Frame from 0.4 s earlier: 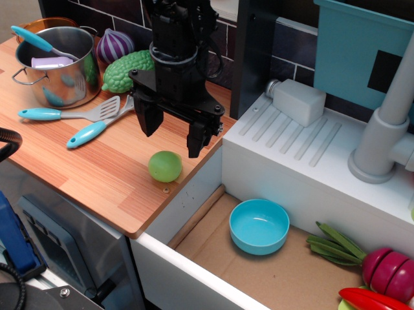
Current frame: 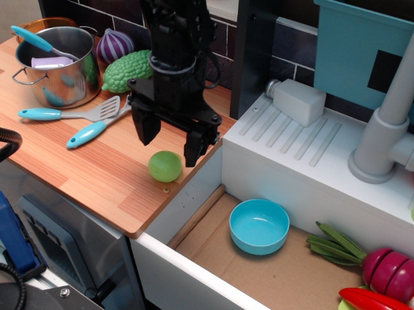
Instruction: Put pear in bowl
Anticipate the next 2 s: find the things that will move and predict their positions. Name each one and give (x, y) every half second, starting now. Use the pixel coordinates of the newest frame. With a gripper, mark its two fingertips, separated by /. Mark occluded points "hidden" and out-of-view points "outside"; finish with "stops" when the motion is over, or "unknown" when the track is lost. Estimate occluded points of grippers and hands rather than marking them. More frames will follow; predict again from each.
green pear: (165, 166) (166, 166) (169, 169) (169, 168) (210, 182)
black robot gripper: (146, 145)/(190, 166) (147, 147)/(189, 172) (152, 161)/(191, 184) (152, 165)/(185, 181) (193, 180)/(227, 196)

